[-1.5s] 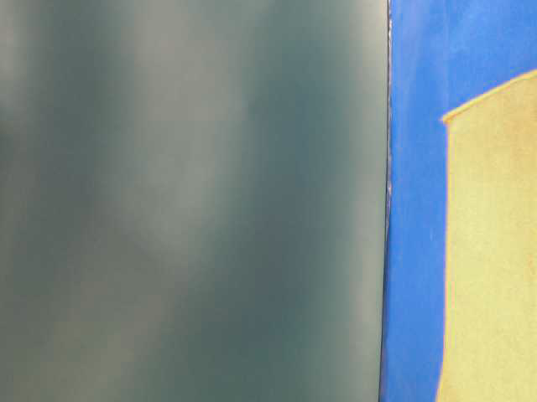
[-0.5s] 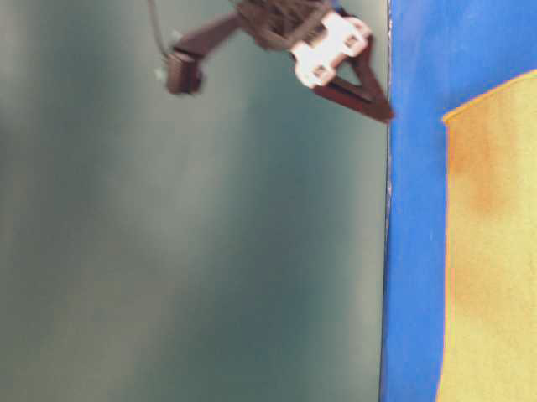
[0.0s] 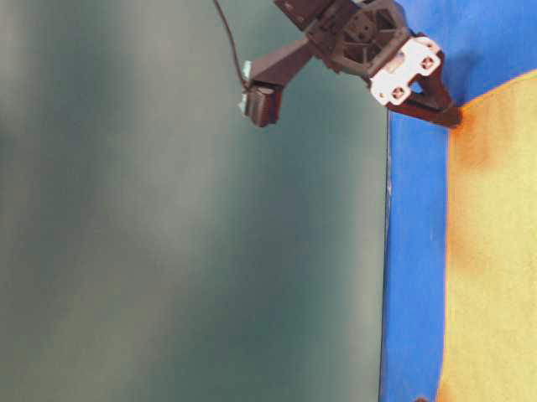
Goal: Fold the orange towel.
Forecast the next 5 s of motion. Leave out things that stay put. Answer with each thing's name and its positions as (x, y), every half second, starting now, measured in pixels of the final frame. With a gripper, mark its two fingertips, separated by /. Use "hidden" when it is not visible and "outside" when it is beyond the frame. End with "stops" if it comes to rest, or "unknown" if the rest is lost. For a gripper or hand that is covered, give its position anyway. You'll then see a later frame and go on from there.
orange towel: (493, 247) (486, 248) (480, 249) (479, 247) (504, 236) (524, 227) (527, 229) (529, 232) (529, 238) (529, 243) (507, 235)
right gripper: (454, 127)/(461, 120) (441, 127)/(448, 120) (429, 127)/(436, 120) (429, 120)/(436, 113) (483, 89)/(490, 81) (527, 65)/(534, 55) (533, 69)/(535, 55) (535, 76)/(535, 61) (535, 88)/(535, 76) (535, 99)/(535, 90) (493, 95)/(495, 87)

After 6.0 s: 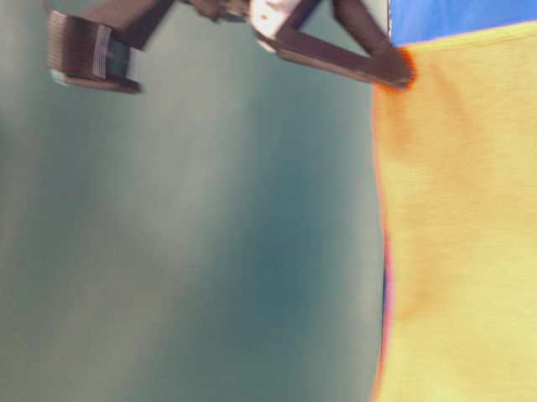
orange towel: (461, 218) (445, 218) (407, 230) (421, 170) (420, 69) (452, 55) (479, 123) (482, 137) (482, 155) stops
right gripper: (404, 87)/(412, 79) (371, 87)/(379, 79) (323, 110)/(328, 103) (284, 164)/(290, 158) (291, 109)/(296, 103) (334, 97)/(340, 90) (374, 170)/(381, 164) (390, 176)/(397, 169) (388, 170)/(395, 162) (358, 121)/(365, 115) (331, 44)/(339, 37)
left gripper: outside outside (326, 338)/(335, 344) (326, 148)/(339, 156) (320, 21)/(335, 23) (404, 25)/(419, 27) (525, 117)/(535, 126) (530, 150)/(535, 159) (484, 200)/(519, 215) (408, 287)/(450, 308) (321, 361)/(341, 372)

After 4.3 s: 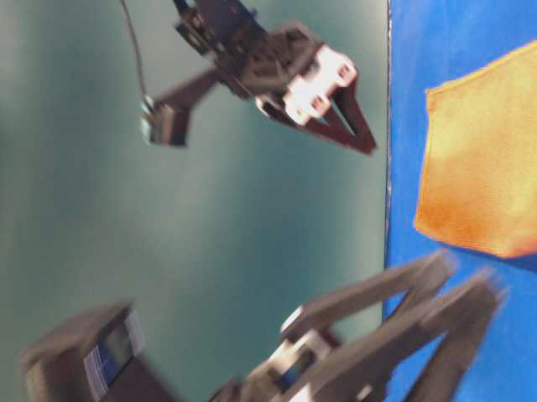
orange towel: (482, 156) (482, 157) (482, 158) (482, 158) (482, 158) (482, 158) (479, 160) (470, 163) (456, 161) (466, 156) (503, 160)
right gripper: (370, 154)/(376, 147) (342, 76)/(350, 70) (321, 19)/(331, 11) (346, 54)/(354, 47) (403, 92)/(409, 87) (446, 102)/(453, 96) (440, 104)/(446, 98) (420, 105)/(426, 99) (391, 96)/(397, 90) (418, 76)/(425, 69) (519, 59)/(521, 50)
left gripper: (445, 256)/(495, 281) (357, 330)/(387, 345) (291, 382)/(305, 391) (316, 310)/(327, 317) (377, 231)/(385, 235) (432, 207)/(441, 212) (436, 214)/(443, 219) (417, 220)/(425, 225) (392, 218)/(401, 223) (425, 230)/(435, 236) (518, 267)/(526, 275)

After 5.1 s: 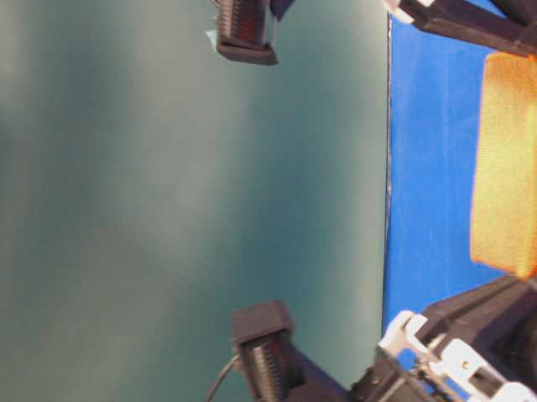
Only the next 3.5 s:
right gripper: (535, 57)/(535, 48) (535, 62)/(535, 44) (429, 46)/(455, 17) outside outside outside outside outside
left gripper: (529, 275)/(535, 283) (535, 258)/(535, 278) (390, 301)/(418, 323) outside outside outside outside outside

